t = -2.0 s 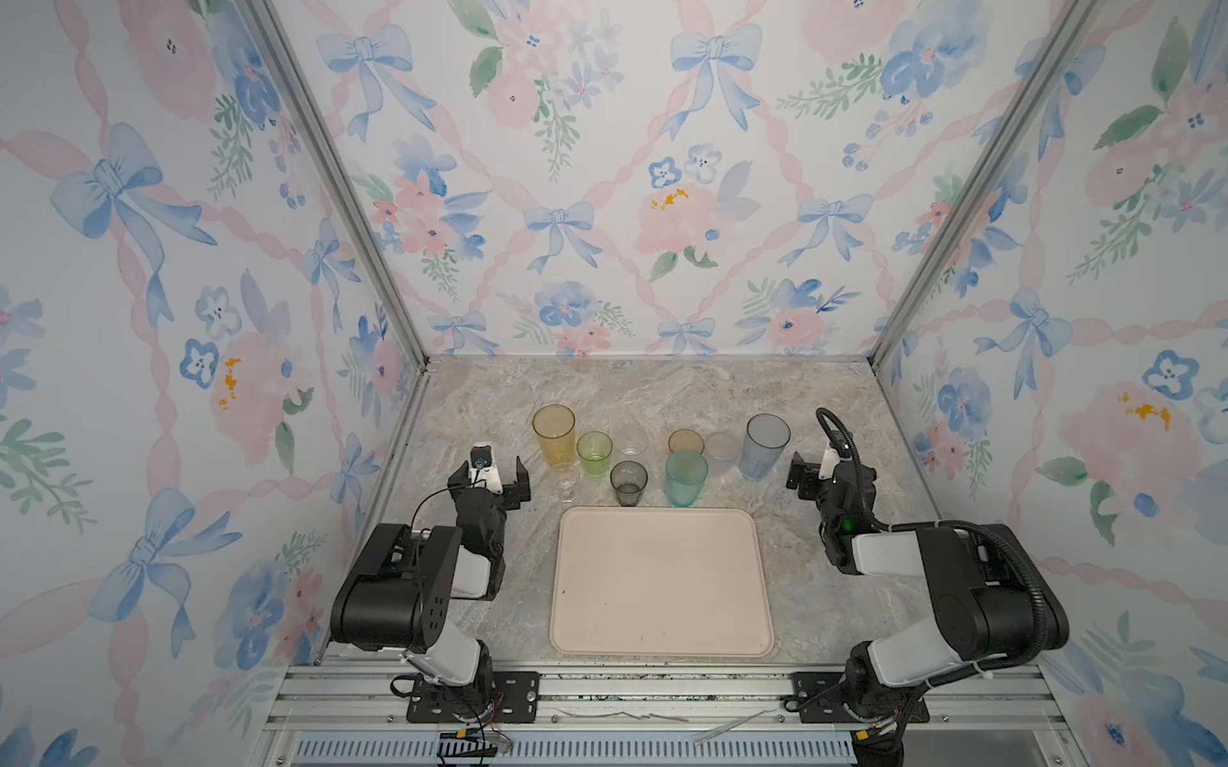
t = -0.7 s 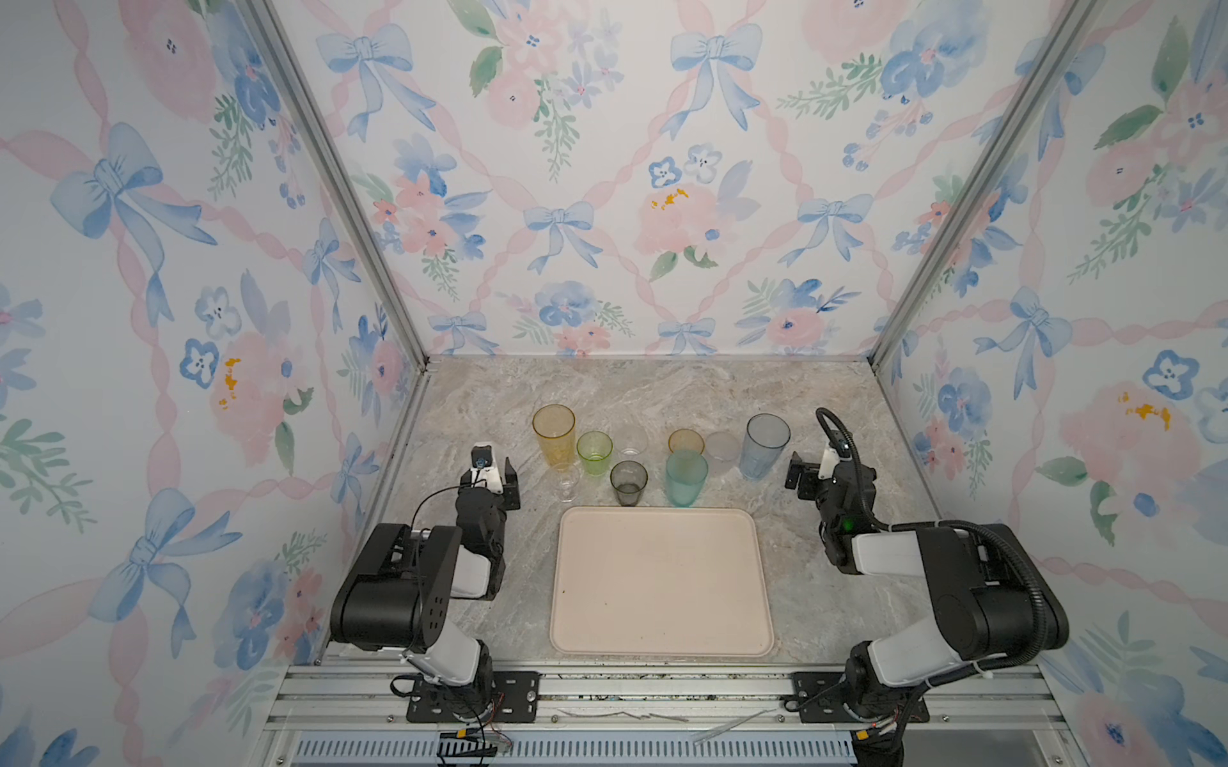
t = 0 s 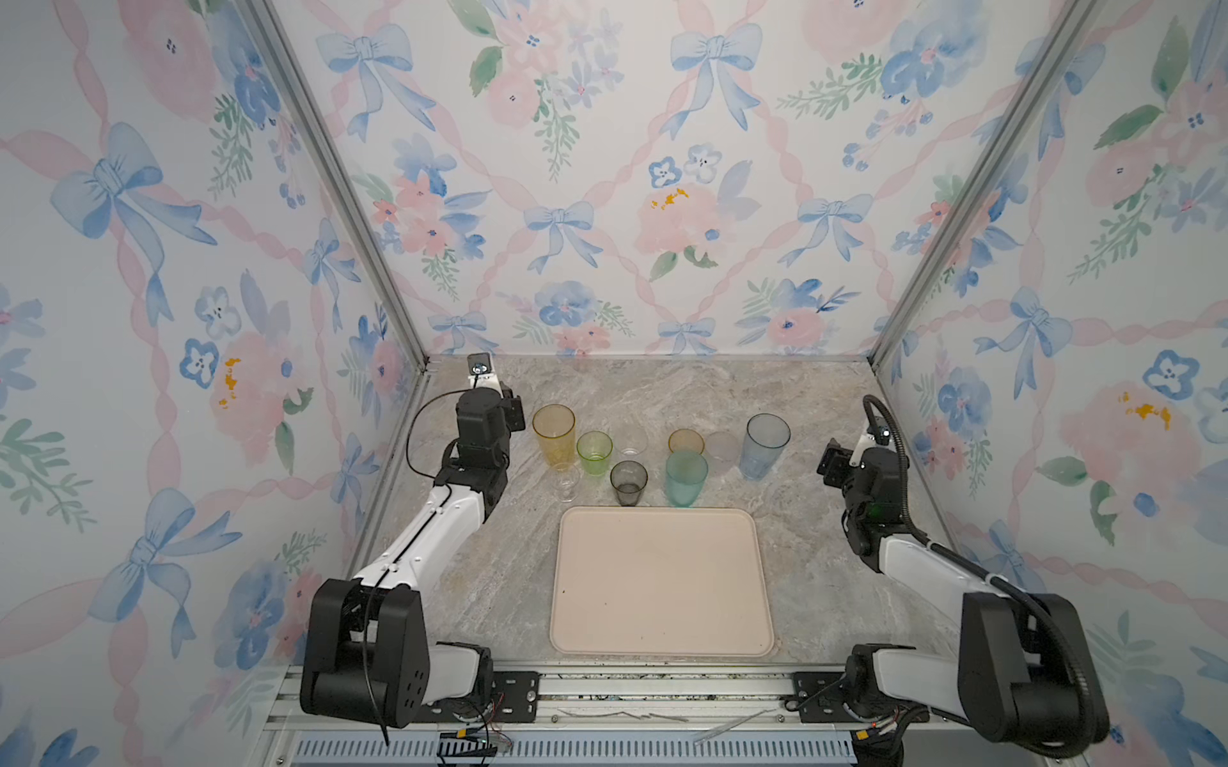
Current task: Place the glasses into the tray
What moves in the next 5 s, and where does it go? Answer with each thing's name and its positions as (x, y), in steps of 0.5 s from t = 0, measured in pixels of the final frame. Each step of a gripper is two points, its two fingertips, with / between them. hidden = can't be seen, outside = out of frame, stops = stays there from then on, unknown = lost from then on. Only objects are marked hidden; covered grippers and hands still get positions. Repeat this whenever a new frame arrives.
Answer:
tall amber glass: (555, 435) (555, 435) (555, 435) (555, 435) (555, 435) (555, 435) (555, 435) (553, 430) (560, 445) (572, 476) (581, 502)
robot's left gripper: (484, 388)/(501, 386) (498, 361)/(513, 359) (521, 406)/(537, 404) (526, 413)/(540, 411) (527, 419)/(540, 418) (534, 421)/(544, 420) (535, 418)/(541, 418) (536, 423)/(538, 423) (525, 388)/(527, 389) (540, 405)/(542, 405) (554, 511)/(556, 511)
robot's right gripper: (831, 442)/(871, 452) (854, 395)/(896, 405) (831, 396)/(869, 406) (826, 393)/(864, 403) (825, 391)/(862, 403) (824, 392)/(861, 405) (825, 396)/(862, 409) (827, 398)/(863, 411) (825, 396)/(860, 409) (815, 389)/(848, 401) (810, 385)/(843, 397)

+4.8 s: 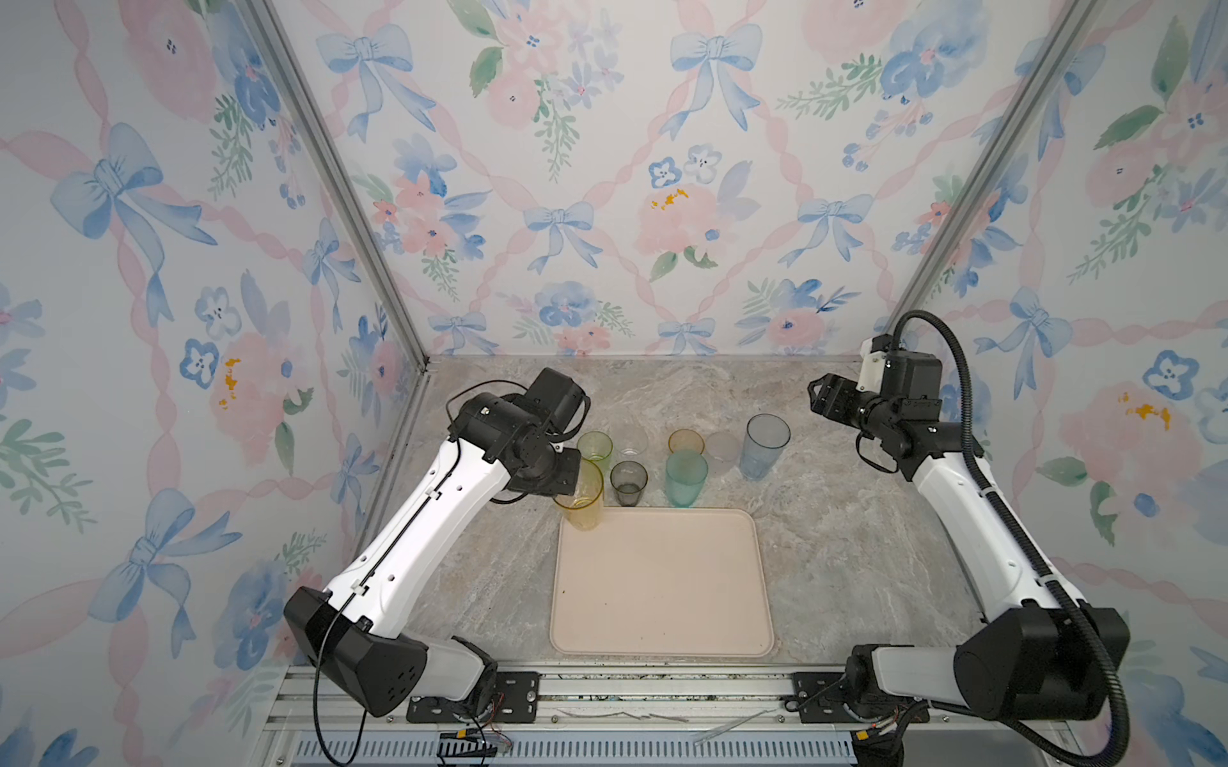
robot's left gripper: (553, 483)/(556, 483) (560, 506)/(562, 506) (557, 503)/(559, 503) (556, 507)/(558, 507) (558, 506)/(560, 506) (556, 505)/(563, 505) (550, 493)/(566, 493) (544, 460)/(561, 459) (538, 421)/(554, 420) (536, 415)/(551, 414) (533, 411)/(547, 410)
robot's right gripper: (811, 386)/(844, 398) (815, 383)/(848, 395) (831, 383)/(865, 395) (830, 385)/(865, 397) (830, 386)/(864, 399) (830, 388)/(864, 400) (821, 400)/(855, 412) (800, 429)/(827, 435) (786, 432)/(806, 436) (779, 434)/(796, 437) (777, 435)/(786, 437)

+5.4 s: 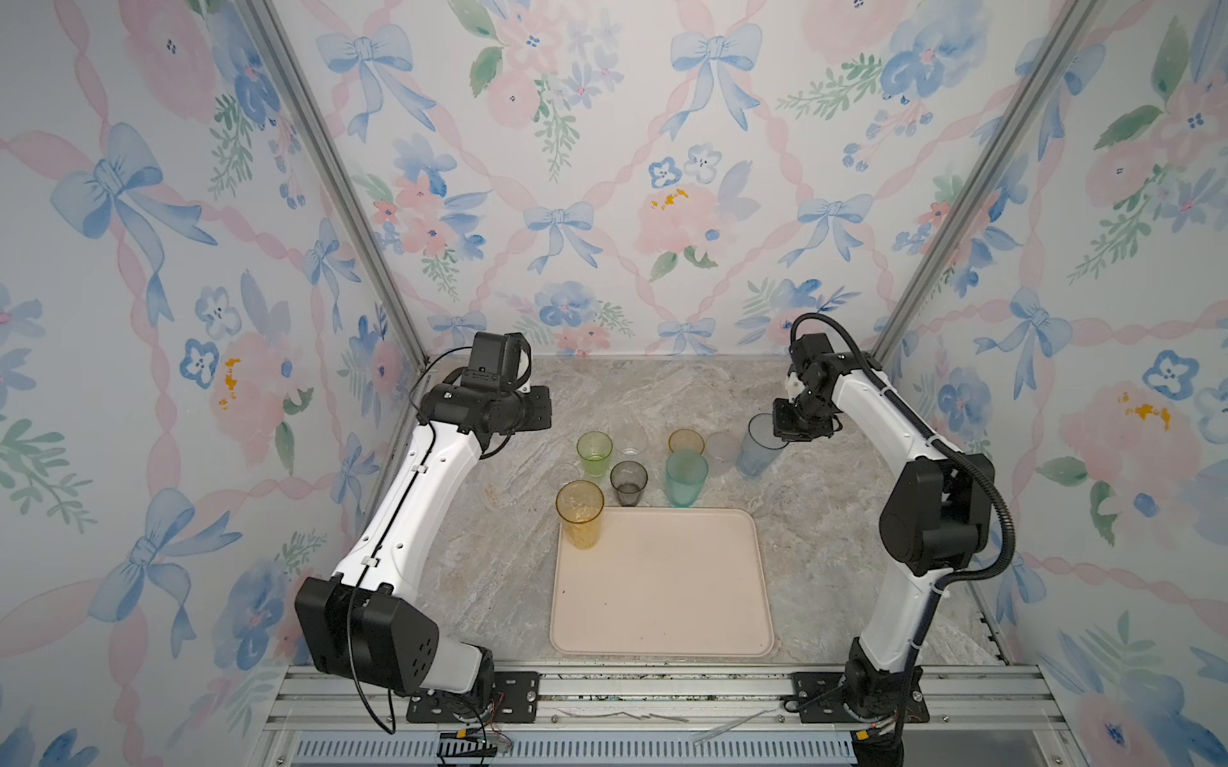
tall blue glass: (764, 443) (779, 430) (712, 480) (638, 541) (595, 569) (580, 569) (573, 569) stops
robot's left gripper: (533, 410)/(546, 409) (535, 410)/(547, 409) (535, 388)/(547, 387) (536, 362)/(548, 361) stops
robot's right gripper: (783, 438)/(785, 438) (803, 426)/(804, 426) (761, 433)/(762, 432) (648, 522)/(650, 521) (606, 543)/(607, 542) (597, 550)/(598, 549) (587, 547)/(588, 545) (585, 546)/(587, 544) (582, 549)/(592, 537) (580, 548)/(595, 531) (598, 518)/(616, 504)

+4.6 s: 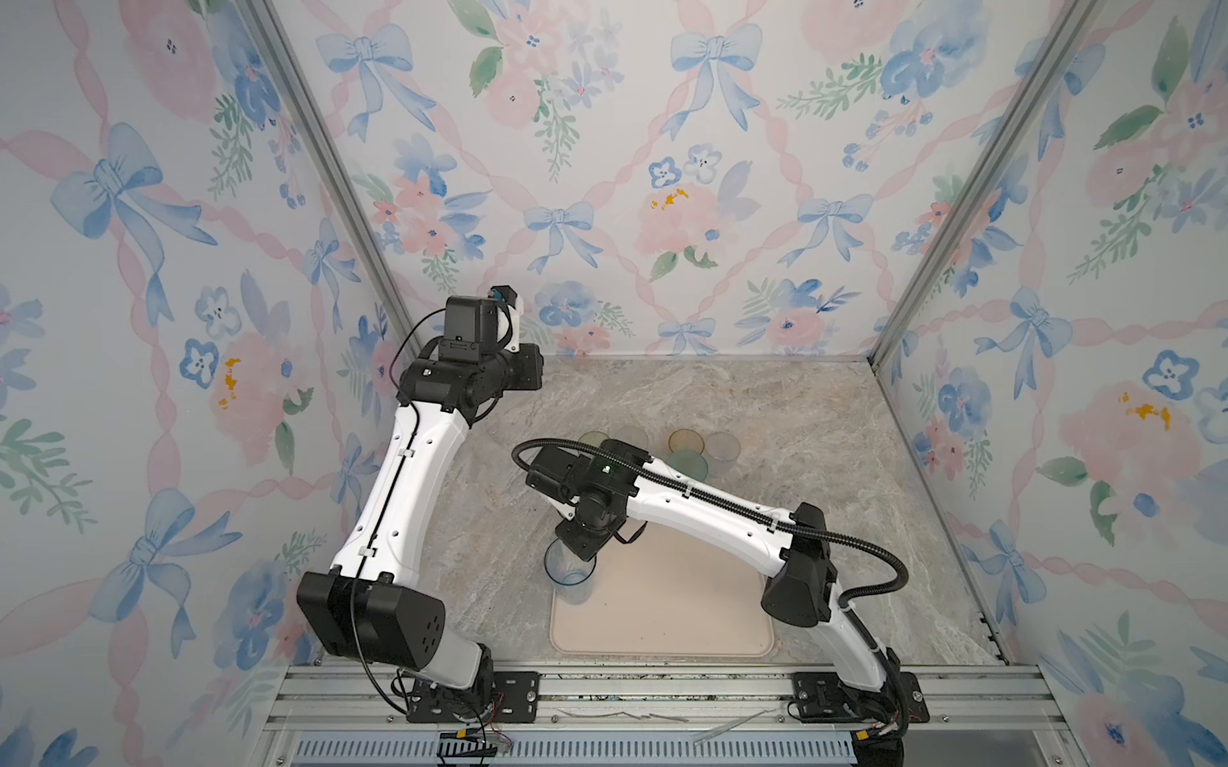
teal glass: (685, 477) (685, 477) (685, 477) (685, 477) (685, 477) (685, 477) (685, 476) (677, 479) (655, 501) (641, 520) (635, 521)
robot's left gripper: (527, 361)/(542, 361) (528, 374)/(543, 374) (520, 388)/(537, 387) stops
robot's right gripper: (579, 547)/(595, 530) (625, 488)/(643, 478) (705, 457)/(715, 454) (709, 466)/(720, 463) (702, 468)/(713, 466) (702, 471)/(707, 470) (706, 469)/(707, 469) (705, 457)/(706, 457) (673, 492)/(674, 492) (658, 508)/(659, 507) (651, 509)/(652, 508)

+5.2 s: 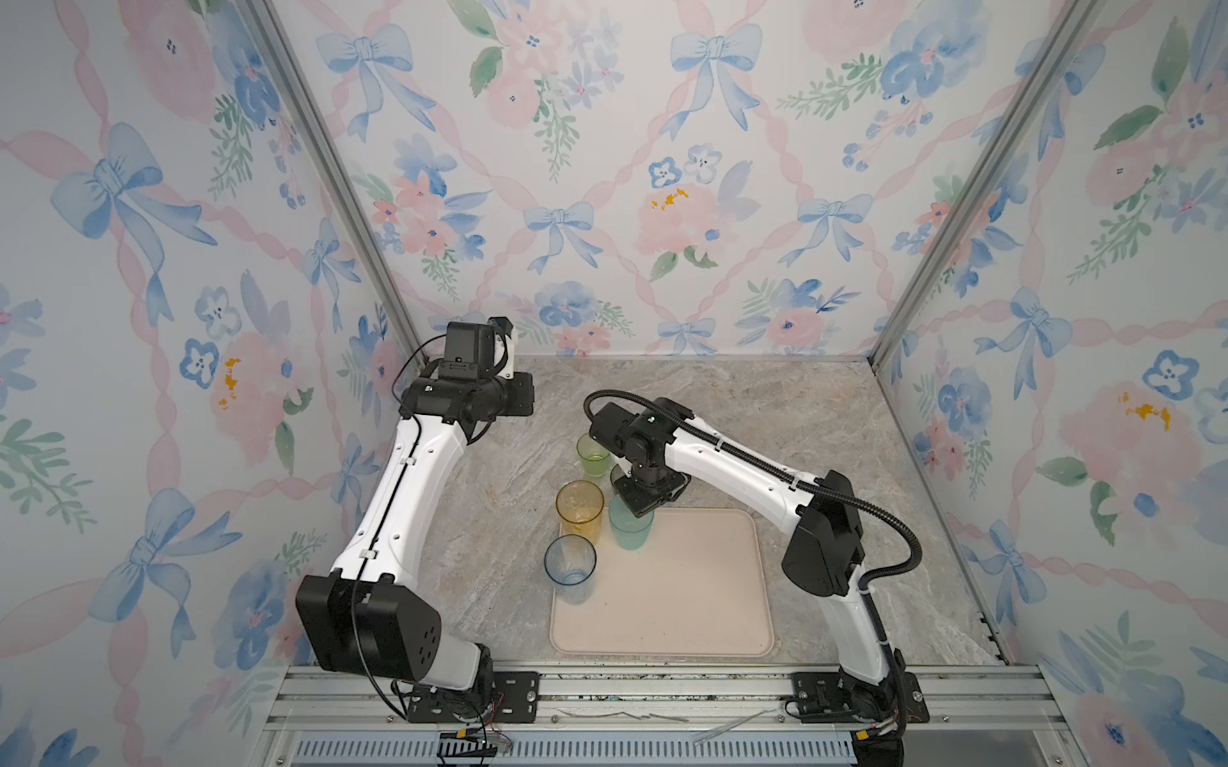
robot's left gripper: (516, 391)/(532, 391) (517, 391)/(533, 391) (517, 391)/(533, 391) (523, 397)/(538, 397) (538, 450)/(544, 450) (542, 469)/(558, 468) (546, 477)/(557, 477) (547, 474)/(556, 474) (548, 474)/(556, 474) (547, 473)/(549, 473) (534, 455)/(535, 455)
robot's right gripper: (647, 506)/(648, 505) (646, 508)/(652, 505) (641, 514)/(656, 505) (639, 494)/(660, 484) (703, 426)/(728, 422) (712, 429)/(737, 427) (735, 426)/(761, 426) stops

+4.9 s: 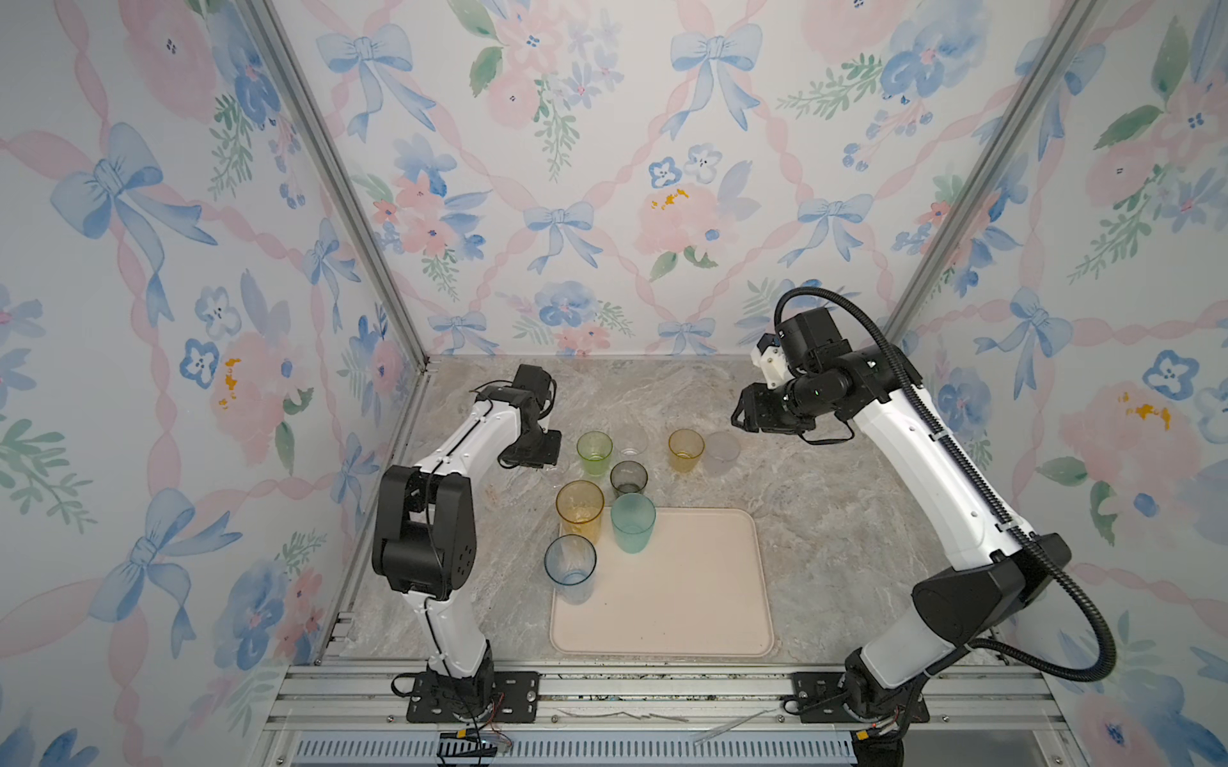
small clear glass: (560, 472) (541, 439) (601, 414) (687, 441) (750, 499) (742, 511) (737, 522) stops
robot's left gripper: (540, 463)/(542, 463) (522, 425)/(524, 425) (571, 387)/(572, 387) (701, 444)/(703, 444) (738, 484)/(739, 485) (732, 491)/(733, 492) (730, 503)/(731, 504) (733, 504)/(733, 505) (730, 509)/(731, 510) (727, 507)/(732, 513) (729, 495)/(740, 508)
robot's right gripper: (734, 420)/(758, 422) (730, 423)/(755, 424) (757, 426)/(783, 428) (831, 416)/(857, 427) (831, 411)/(855, 421) (828, 407)/(851, 418) (822, 408)/(844, 419) stops

